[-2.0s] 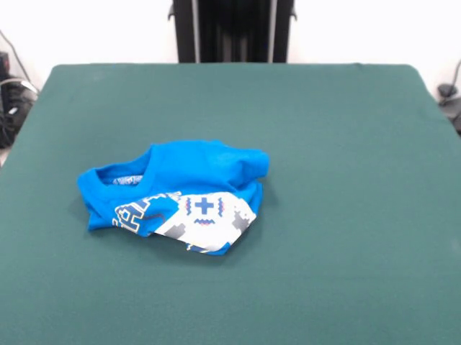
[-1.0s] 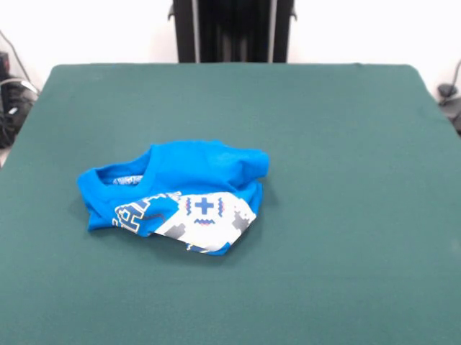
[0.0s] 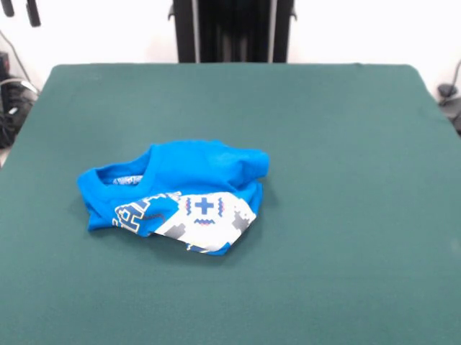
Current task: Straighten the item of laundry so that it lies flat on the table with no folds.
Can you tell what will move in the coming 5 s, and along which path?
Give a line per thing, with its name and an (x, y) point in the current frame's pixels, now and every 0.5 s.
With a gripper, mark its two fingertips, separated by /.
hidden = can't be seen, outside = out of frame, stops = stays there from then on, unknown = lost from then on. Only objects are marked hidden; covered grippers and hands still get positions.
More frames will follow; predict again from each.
blue printed T-shirt: (177, 194) (177, 194) (177, 194) (177, 194) (177, 194) (178, 195) (181, 198) (181, 198) (182, 199) (197, 205) (225, 219)
gripper: (43, 34)/(24, 26) (64, 58)/(45, 51) (98, 85)/(77, 79) (121, 112)/(98, 107) (129, 147)/(105, 142) (142, 173)/(117, 168) (156, 192)/(131, 186) (155, 192)/(131, 185) (156, 192)/(131, 185) (181, 209)/(156, 202) (214, 228)/(188, 220)

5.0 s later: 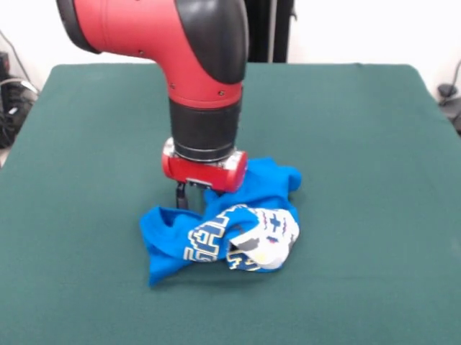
blue printed T-shirt: (225, 219) (233, 226) (258, 230) (261, 229) (259, 230) (245, 234) (232, 236) (215, 230) (128, 172) (20, 88) (5, 76)
gripper: (214, 228)/(188, 220) (225, 234)/(198, 226) (243, 226)/(215, 217) (280, 185)/(250, 177) (302, 184)/(271, 176) (259, 214)/(232, 205) (221, 231)/(218, 229) (215, 227)/(212, 226) (120, 159)/(118, 158) outside outside

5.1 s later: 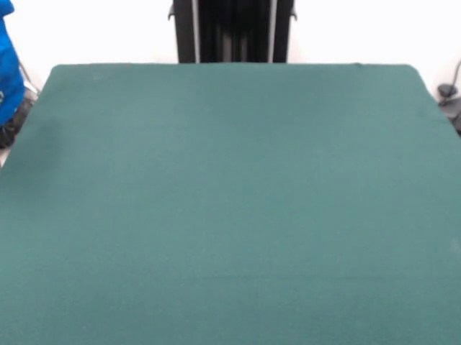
blue printed T-shirt: (4, 75) (9, 83) (24, 111) (70, 137) (128, 152) (158, 153) (163, 165) stops
gripper: outside outside (7, 95)/(5, 94) (69, 127)/(67, 127) (139, 137)/(137, 137) (177, 134)/(167, 133) (187, 128)/(160, 122) (93, 113)/(69, 104) outside outside outside

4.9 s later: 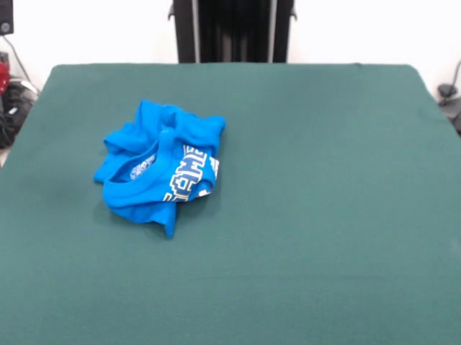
gripper: outside (3, 150)/outside (23, 160)/outside (53, 176)/(28, 166) (87, 190)/(61, 180) (119, 190)/(92, 181) (126, 174)/(99, 164) (120, 174)/(95, 164) (121, 179)/(95, 169) (134, 195)/(110, 185) (142, 205)/(119, 196)

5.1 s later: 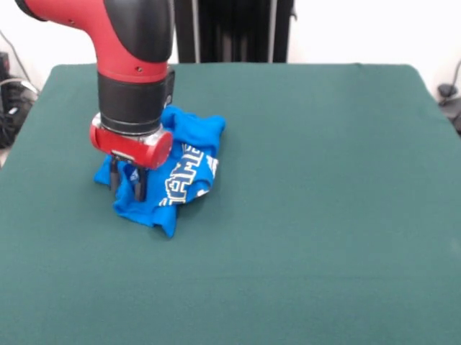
blue printed T-shirt: (163, 165) (161, 164) (139, 154) (83, 125) (45, 99) (32, 94) (19, 92) (8, 80) (5, 47) (3, 29) (2, 60)
gripper: (141, 204)/(120, 195) (132, 198)/(132, 198) (95, 165)/(95, 165) outside outside outside outside outside outside outside outside

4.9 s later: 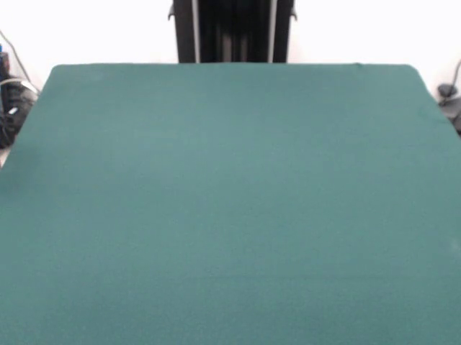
blue printed T-shirt: (1, 48) (5, 89) (9, 116) (13, 124) (16, 121) (18, 114) (32, 105) (56, 111) (84, 114) (110, 113) (142, 109)
gripper: outside outside outside outside outside outside (38, 34)/(38, 34) (83, 40)/(83, 40) (119, 41)/(119, 41) (150, 38)/(150, 38) (179, 31)/(179, 31)

